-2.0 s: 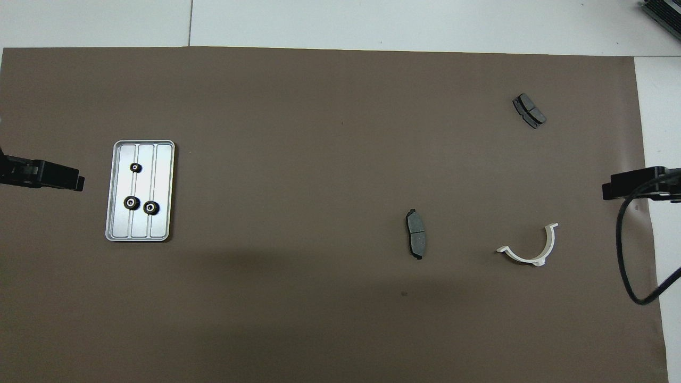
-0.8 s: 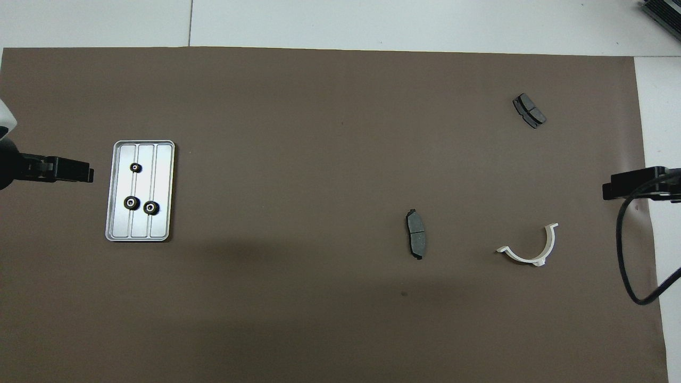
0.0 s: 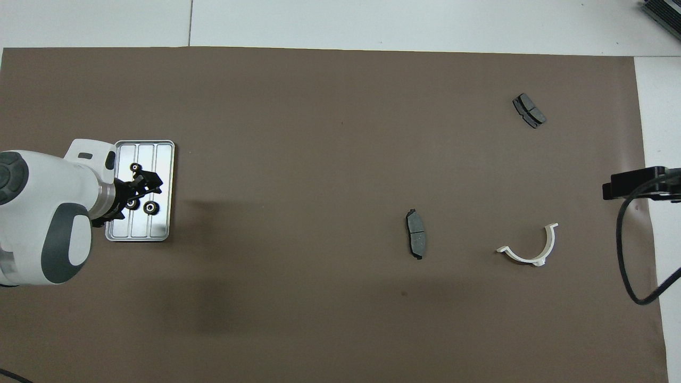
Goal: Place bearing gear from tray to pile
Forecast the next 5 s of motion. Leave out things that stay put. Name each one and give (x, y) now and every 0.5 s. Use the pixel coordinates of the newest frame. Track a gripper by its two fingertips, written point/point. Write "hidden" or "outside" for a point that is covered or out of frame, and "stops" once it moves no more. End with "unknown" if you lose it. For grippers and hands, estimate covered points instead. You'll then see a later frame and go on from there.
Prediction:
black bearing gear: (151, 207) (151, 207) (151, 207) (150, 207) (158, 199) (226, 173) hidden (325, 188) stops
robot's left gripper: (155, 188)/(121, 211) (155, 193)/(129, 214) (157, 198)/(138, 215) (156, 200)/(143, 212) (149, 190)/(137, 199) (246, 168)/(231, 172) (329, 185)/(315, 187) (319, 168)/(282, 174) (197, 147)/(156, 153) (146, 183)/(106, 185) (146, 196)/(113, 199)
robot's right gripper: (673, 194)/(609, 191) (673, 194)/(609, 191) (673, 194)/(609, 191) (673, 194)/(609, 191) (673, 194)/(609, 191) (673, 194)/(609, 191) (675, 194)/(611, 191) outside/(629, 192) outside/(631, 198) (615, 177)/(559, 177) (494, 148)/(446, 148)

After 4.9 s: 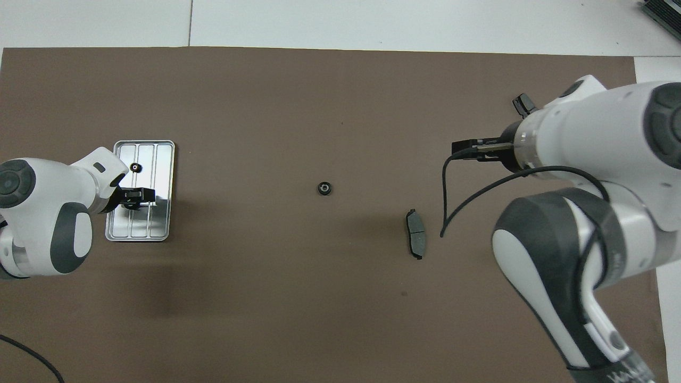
black bearing gear: (131, 202) (131, 202) (131, 202) (131, 203) (134, 196) (147, 172) (159, 171) (161, 171) (194, 168) (270, 167) hidden
robot's left gripper: (148, 196)/(112, 198) (142, 199)/(118, 201) (140, 196)/(119, 197) (137, 196)/(124, 197) (129, 190)/(115, 191) (153, 164)/(136, 165) (168, 164)/(152, 165) (169, 164)/(153, 166) (188, 156)/(172, 157) (296, 162)/(281, 164) (338, 164)/(325, 166)
robot's right gripper: (506, 150)/(457, 151) (410, 143)/(368, 142) (351, 149)/(313, 146) (339, 167)/(302, 164) (347, 175)/(311, 173) (342, 186)/(312, 183) (334, 191)/(317, 189) (333, 190)/(320, 189) (363, 167)/(349, 164) (442, 143)/(428, 140) (508, 149)/(494, 147)

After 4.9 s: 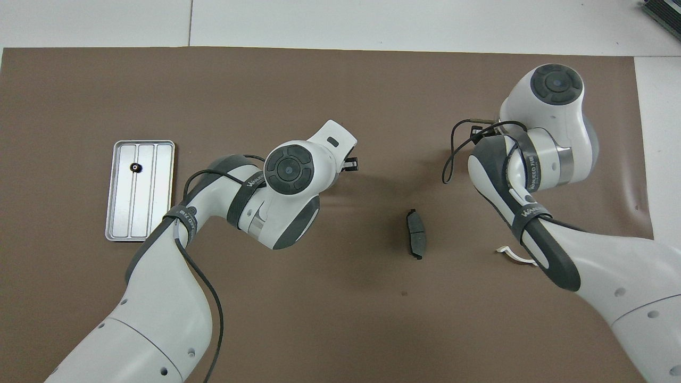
small black bearing gear: (135, 167) (135, 167) hidden (135, 167) (135, 167) (135, 167) (135, 167) (134, 161) (147, 154) (172, 147) hidden
robot's left gripper: (339, 164)/(326, 165) (344, 164)/(313, 168) (234, 120)/(193, 134) (141, 132)/(101, 143) (141, 151)/(108, 160) (140, 157)/(119, 163) (141, 162)/(125, 166) (137, 161)/(128, 164) (140, 147)/(130, 149) (235, 151)/(225, 154) (344, 170)/(334, 172)
robot's right gripper: (502, 149)/(488, 146) (526, 163)/(512, 161) (538, 161)/(504, 156) (478, 140)/(440, 134) (394, 149)/(357, 144) (358, 169)/(323, 166) (350, 175)/(321, 175) (344, 174)/(328, 175) (348, 171)/(335, 171) (419, 136)/(406, 136) (501, 121)/(487, 121)

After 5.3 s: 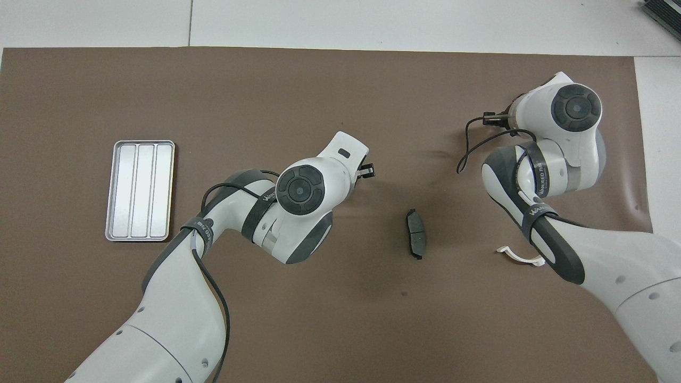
robot's left gripper: (357, 170)/(345, 173) (356, 168)/(323, 177) (270, 141)/(230, 149) (174, 148)/(132, 150) (115, 160)/(70, 158) (82, 172)/(29, 168) (75, 176)/(19, 173) (62, 179)/(3, 176) (61, 179)/(2, 176) (73, 173)/(14, 173) (69, 176)/(10, 177)
robot's right gripper: (511, 120)/(498, 120) (509, 112)/(493, 111) (490, 112)/(459, 110) (398, 127)/(366, 126) (362, 152)/(331, 151) (360, 173)/(337, 174) (358, 180)/(342, 181) (356, 181)/(347, 181) (385, 164)/(376, 164) (456, 140)/(446, 139) (484, 144)/(474, 144)

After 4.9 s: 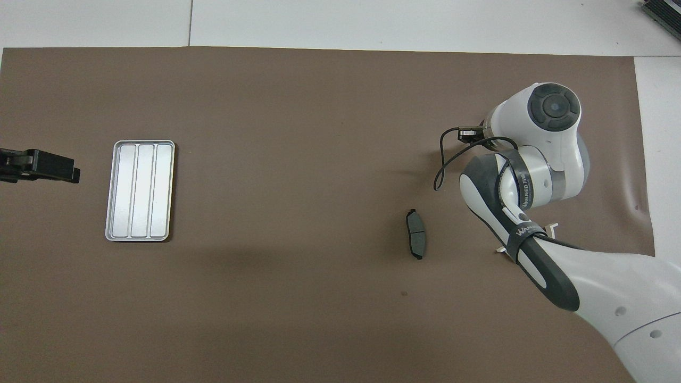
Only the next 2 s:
robot's right gripper: (484, 140)/(474, 140) (487, 153)/(461, 150) (529, 153)/(487, 146) (575, 163)/(527, 155) (598, 178)/(546, 170)

